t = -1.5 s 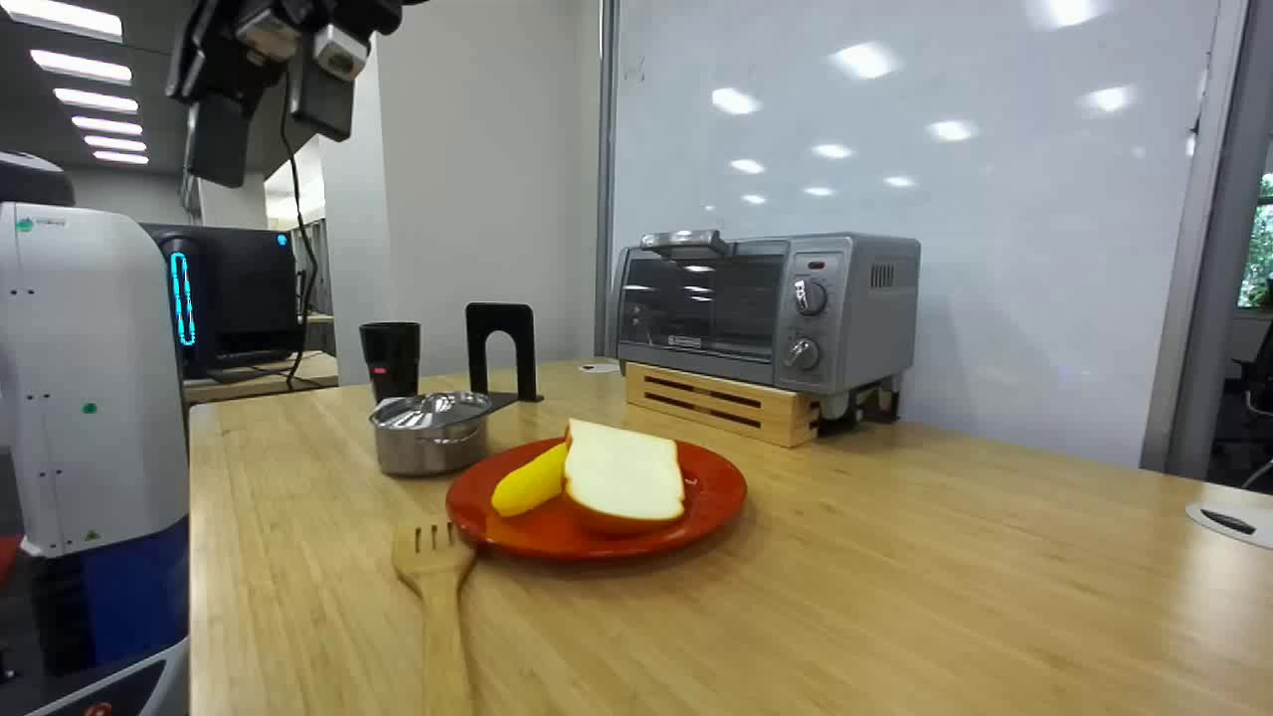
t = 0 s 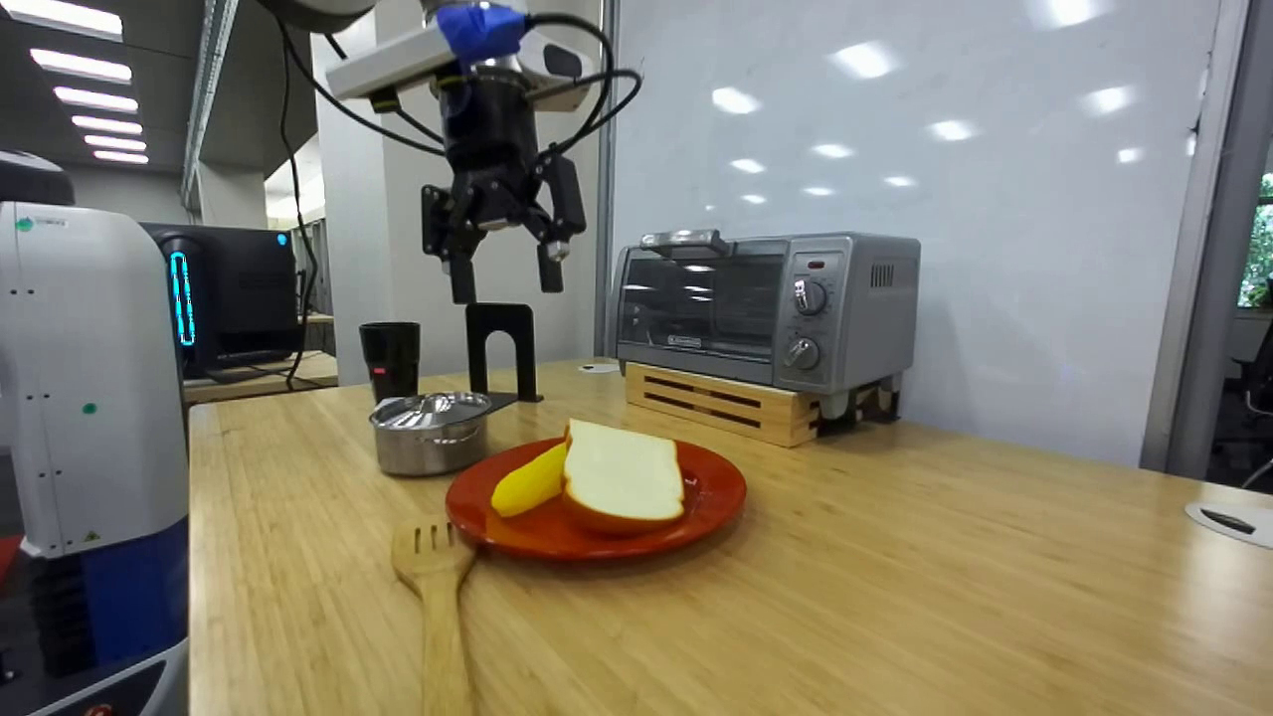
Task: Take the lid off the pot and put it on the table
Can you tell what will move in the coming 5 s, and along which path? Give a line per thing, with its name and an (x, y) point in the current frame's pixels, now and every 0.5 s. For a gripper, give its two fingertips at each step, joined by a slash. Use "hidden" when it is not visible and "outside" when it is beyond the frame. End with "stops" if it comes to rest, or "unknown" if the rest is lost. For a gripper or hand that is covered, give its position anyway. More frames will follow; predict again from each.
round steel pot lid: (430, 410) (430, 410) (430, 410) (430, 410) (429, 410) (427, 410) (423, 410) (419, 404) (398, 332) (499, 214) (655, 176)
black two-finger gripper: (463, 302)/(551, 290) (437, 342)/(518, 341) (427, 373)/(503, 375) (411, 393)/(485, 395) (409, 401)/(474, 403) (411, 403)/(457, 405) (421, 404)/(443, 406) (425, 398)/(437, 399) (412, 328)/(422, 328) (511, 197)/(523, 197) (667, 158)/(683, 156)

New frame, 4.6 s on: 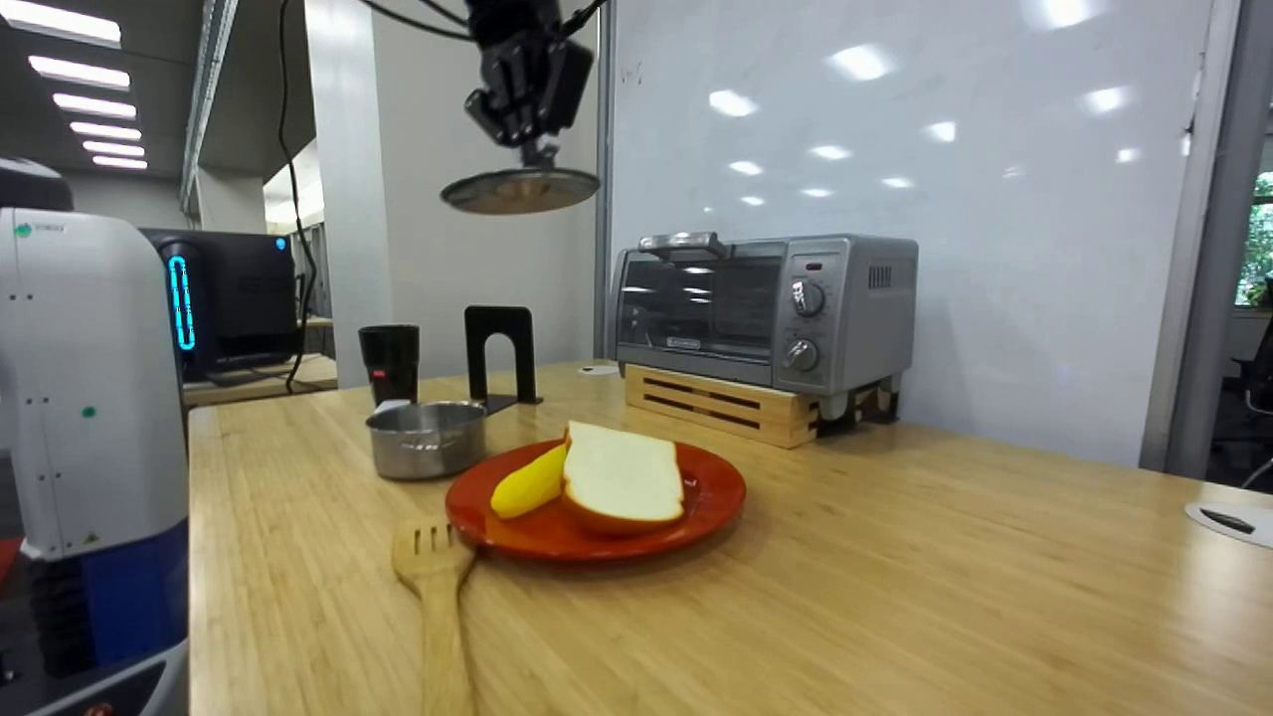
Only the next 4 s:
round steel pot lid: (519, 191) (689, 172) (756, 321) (776, 450) (781, 567) (789, 609) (792, 619) stops
black two-finger gripper: (531, 171)/(543, 171) (701, 154)/(718, 152) (772, 305)/(789, 306) (797, 433)/(812, 437) (806, 550)/(820, 555) (793, 552)/(821, 571) (720, 420)/(788, 432) (545, 259)/(613, 247) (364, 237)/(408, 219)

